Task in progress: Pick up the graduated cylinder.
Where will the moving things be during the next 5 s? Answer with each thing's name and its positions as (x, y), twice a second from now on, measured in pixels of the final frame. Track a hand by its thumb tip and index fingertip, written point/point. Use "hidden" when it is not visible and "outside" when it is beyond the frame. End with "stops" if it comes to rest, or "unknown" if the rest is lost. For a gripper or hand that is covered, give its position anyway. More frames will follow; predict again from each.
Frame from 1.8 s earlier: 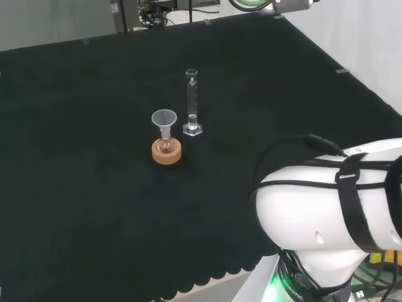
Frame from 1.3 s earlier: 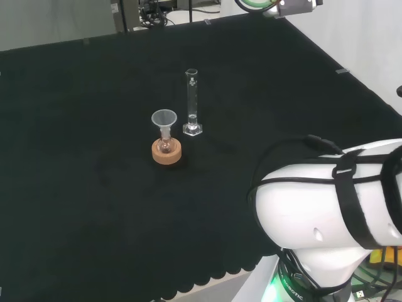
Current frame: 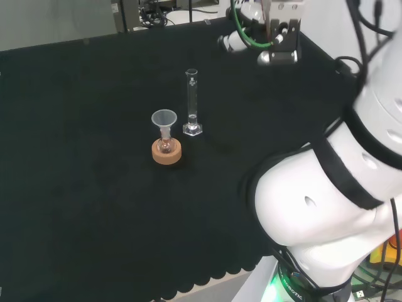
white and black robot hand: (220, 42)/(229, 13) (230, 61)/(237, 35) (231, 35)/(237, 6) (215, 67)/(220, 41) (211, 86)/(214, 59) (211, 95)/(212, 68) (205, 100)/(207, 73) (198, 102)/(200, 76) (190, 105)/(194, 78) (187, 105)/(190, 79) (185, 105)/(187, 80)

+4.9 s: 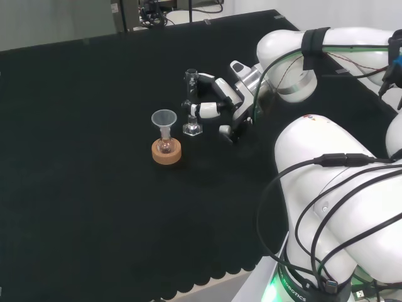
glass graduated cylinder: (192, 103) (192, 103) (192, 103) (192, 103) (192, 103) (192, 103) (193, 102) (196, 101) (199, 98) (199, 96) (200, 93)
white and black robot hand: (185, 105)/(187, 79) (185, 106)/(187, 83) (186, 107)/(186, 86) (186, 106)/(185, 88) (186, 105)/(185, 90) (186, 106)/(185, 89) (185, 104)/(186, 91) (186, 102)/(189, 90) (189, 99)/(191, 87) (189, 98)/(190, 86) (190, 97)/(190, 84)

